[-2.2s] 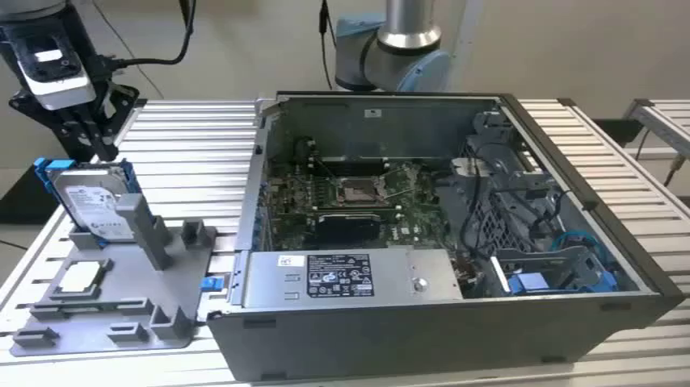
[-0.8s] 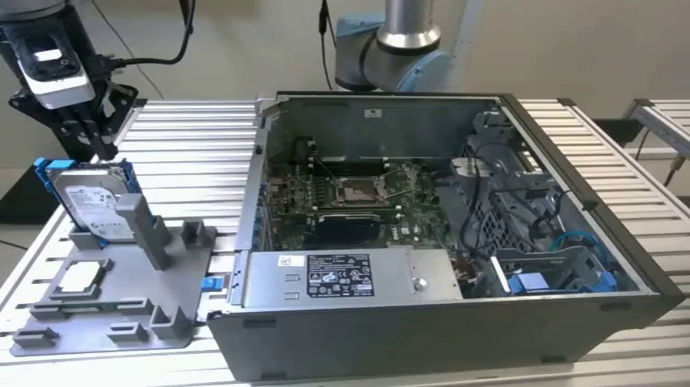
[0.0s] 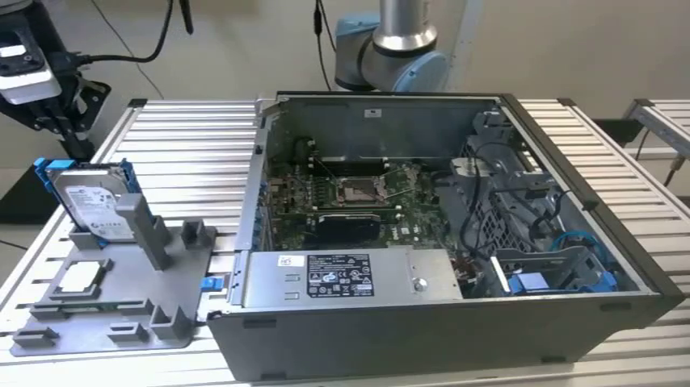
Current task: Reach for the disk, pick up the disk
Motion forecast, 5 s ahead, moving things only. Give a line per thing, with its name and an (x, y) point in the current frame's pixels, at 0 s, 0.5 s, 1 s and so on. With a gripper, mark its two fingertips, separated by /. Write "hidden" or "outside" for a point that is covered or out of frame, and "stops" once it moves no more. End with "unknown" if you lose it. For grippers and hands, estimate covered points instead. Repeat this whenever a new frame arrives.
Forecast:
gripper: (90, 151)/(90, 151) (75, 150)/(75, 150) (63, 150)/(63, 150) stops

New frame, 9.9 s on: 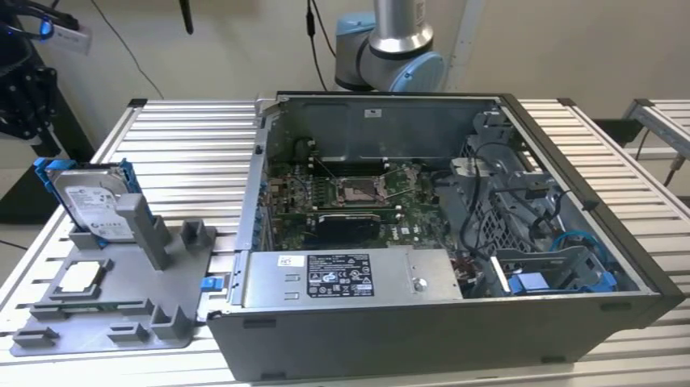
gripper: (54, 153)/(54, 153) (54, 153)/(54, 153) (55, 153)/(55, 153) (55, 153)/(55, 153) (55, 153)/(55, 153) (55, 153)/(55, 153) (68, 127)/(30, 167) (70, 132)/(35, 172) (71, 135)/(40, 176) (76, 140)/(47, 180) (80, 145)/(52, 185)

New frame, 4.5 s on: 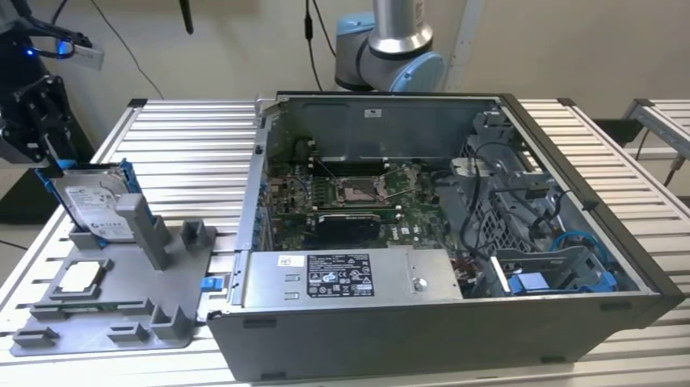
gripper: (76, 140)/(47, 180) (80, 145)/(52, 185) (83, 149)/(56, 190) (85, 151)/(58, 192) (85, 151)/(58, 192) (85, 152)/(59, 193) (87, 155)/(61, 196) (89, 157)/(63, 198) (89, 157)/(64, 198) (90, 159)/(65, 200) (92, 162)/(67, 203)

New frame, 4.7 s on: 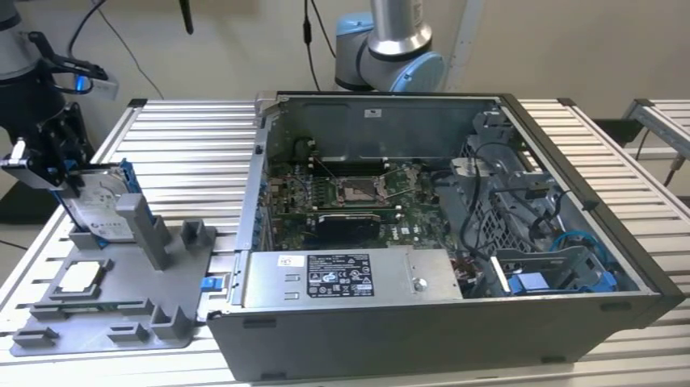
gripper: (91, 160)/(66, 201) (92, 163)/(68, 204) (94, 167)/(70, 209) (96, 171)/(72, 212) (97, 174)/(74, 215) (94, 185)/(81, 208) (89, 198)/(89, 198) stops

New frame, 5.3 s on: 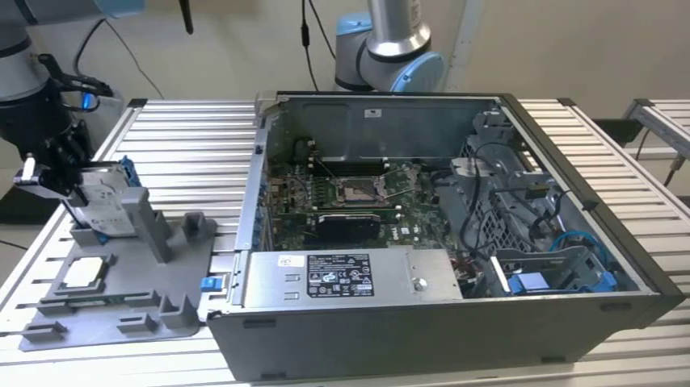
hard disk in blue caddy: (97, 198) (96, 196) (96, 194) (94, 191) (93, 188) (91, 184) (89, 180) (88, 178) (88, 177) stops
gripper: (89, 197)/(89, 197) (86, 194)/(86, 194) (84, 190)/(84, 190) (82, 186)/(82, 186) (79, 182)/(79, 182) (76, 178)/(76, 178) (74, 174)/(74, 174) (72, 172)/(72, 172) (71, 171)/(71, 171) stops

